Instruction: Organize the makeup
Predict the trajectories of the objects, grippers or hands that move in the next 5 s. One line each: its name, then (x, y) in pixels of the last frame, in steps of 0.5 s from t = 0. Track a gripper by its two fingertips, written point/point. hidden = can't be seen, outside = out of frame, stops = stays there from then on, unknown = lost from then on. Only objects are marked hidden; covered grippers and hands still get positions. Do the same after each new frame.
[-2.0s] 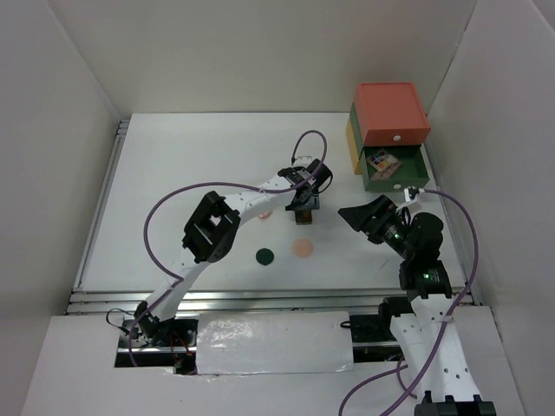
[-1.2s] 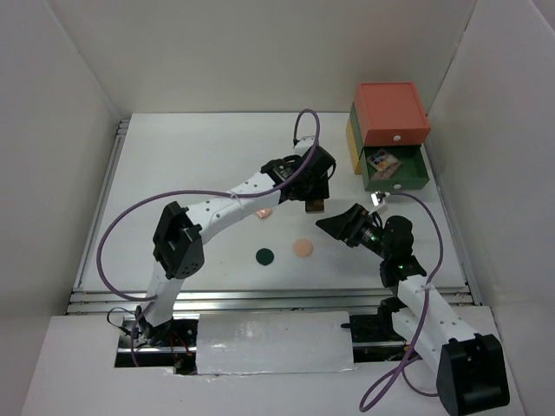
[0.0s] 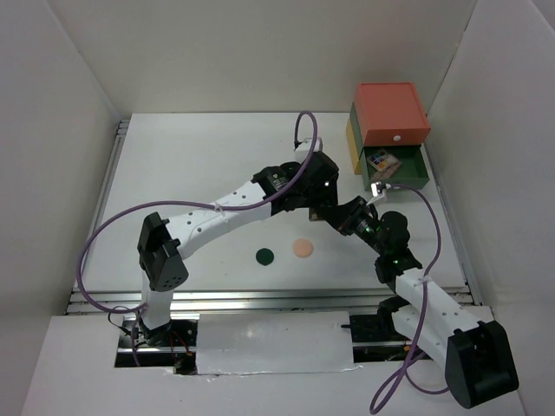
long brown eyeshadow palette: (319, 201) (364, 176) (400, 160) (402, 161) (398, 162) (397, 162) (396, 162) (396, 160) (394, 152) hidden hidden
green drawer: (394, 166) (394, 166) (394, 166) (394, 166) (394, 166) (394, 166) (394, 166) (393, 164) (392, 155) (389, 146) (387, 137)
robot's left gripper: (304, 197)/(332, 196) (241, 154)/(275, 145) (176, 216)/(210, 215) (176, 223)/(210, 224) (178, 223)/(211, 224) (178, 224)/(211, 225) (178, 224)/(212, 225) (181, 225)/(215, 226) stops
robot's right gripper: (317, 208)/(318, 209) (342, 186)/(343, 187) (397, 167)/(397, 169) (396, 157)/(396, 160) (389, 150)/(391, 165) (400, 134)/(401, 151) (404, 198)/(404, 198) (397, 192)/(397, 192) (393, 182)/(393, 182) (390, 163)/(390, 163) (384, 162)/(384, 162)

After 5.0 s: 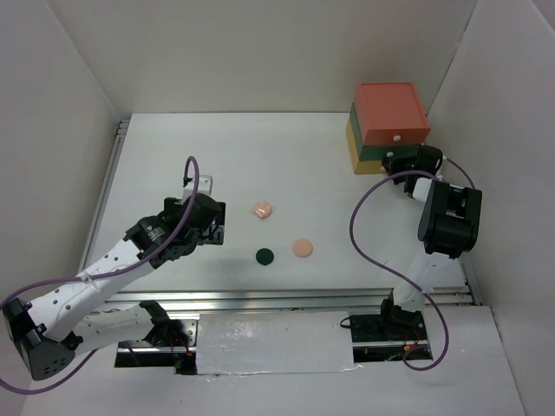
robot's right gripper: (384, 162)/(384, 162) (381, 159)/(381, 159) (382, 165)/(382, 172) (382, 165)/(383, 175) (383, 162)/(383, 171) (382, 162)/(382, 166) (382, 163)/(382, 166) (384, 168)/(384, 171) (386, 183)/(386, 185) (395, 158)/(397, 171) (392, 164)/(395, 178)

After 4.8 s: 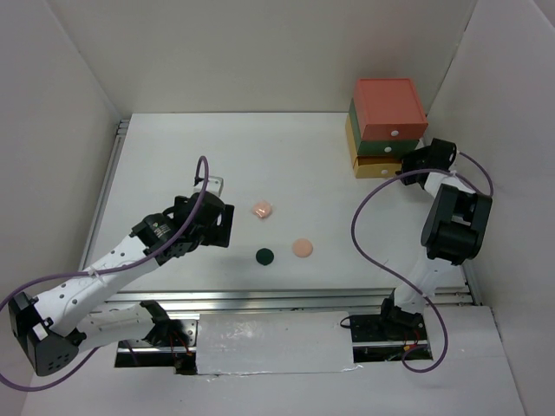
yellow drawer: (381, 154) (381, 154) (382, 161) (385, 175) stops
peach round puff: (303, 248) (303, 248) (303, 248) (303, 248) (303, 248) (303, 248) (303, 248) (305, 239) (358, 180) hidden (377, 181)
robot's left gripper: (193, 226)/(224, 232) (193, 226)/(224, 232) (191, 225)/(223, 230) (190, 224)/(222, 229) (187, 224)/(220, 228) (171, 226)/(204, 224) (175, 226)/(208, 226) (178, 226)/(211, 226) (176, 224)/(209, 224) (176, 227)/(210, 228) (153, 227)/(188, 220)
robot's right gripper: (394, 158)/(397, 172) (391, 165)/(394, 177) (394, 172)/(396, 177) (394, 186)/(397, 197) (382, 161)/(392, 179) (286, 234)/(308, 232) (294, 242)/(312, 240) (303, 241)/(303, 241) (370, 160)/(370, 160) (359, 160)/(378, 169) (250, 232)/(273, 225)

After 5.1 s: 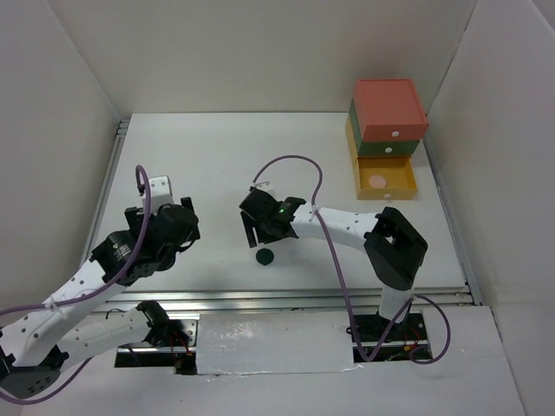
pink wrapped sponge: hidden (262, 210) (262, 210) (262, 210) (262, 210) (262, 210) (262, 210) (262, 211) (279, 201) (380, 166) (367, 185)
robot's left gripper: (154, 226)/(189, 220) (158, 226)/(193, 221) (159, 225)/(194, 220) (159, 224)/(194, 220) (161, 223)/(196, 219) (156, 223)/(189, 216) (154, 222)/(187, 215) (157, 221)/(190, 215) (158, 221)/(192, 214) (162, 220)/(195, 215) (163, 220)/(196, 215)
robot's right gripper: (255, 241)/(277, 235) (252, 263)/(269, 257) (264, 256)/(264, 256) (335, 170)/(335, 170) (368, 165)/(382, 173) (278, 168)/(299, 170) (250, 203)/(267, 200) (259, 209)/(261, 208) (279, 196)/(279, 196) (386, 163)/(388, 164) (377, 171)/(393, 183)

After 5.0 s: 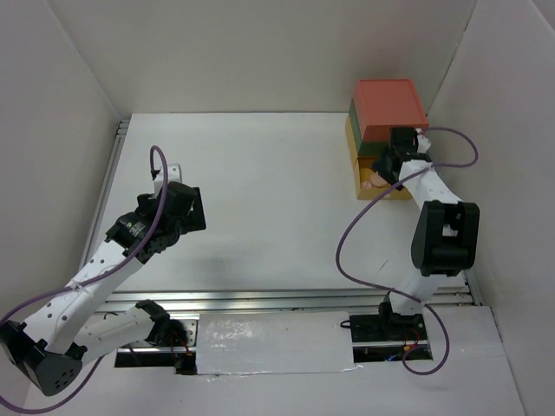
yellow drawer: (385, 176) (385, 176) (385, 176) (384, 169) (379, 152) (377, 144) stops
pink wrapped sponge: (367, 185) (367, 185) (367, 185) (366, 178) (361, 161) hidden hidden hidden hidden hidden hidden
robot's left gripper: (163, 220)/(196, 215) (166, 220)/(199, 216) (164, 220)/(197, 216) (164, 220)/(197, 216) (163, 220)/(197, 216) (164, 220)/(197, 216) (164, 220)/(197, 216) (164, 220)/(197, 216) (164, 220)/(197, 216) (131, 192)/(166, 179) (100, 225)/(135, 208)
robot's right gripper: (377, 171)/(393, 183) (384, 199)/(392, 214) (391, 198)/(394, 210) (392, 186)/(394, 197) (385, 168)/(387, 179) (383, 160)/(385, 172) (386, 162)/(388, 174) (397, 153)/(399, 165) (396, 162)/(401, 179) (343, 155)/(371, 166) (395, 197)/(422, 202)

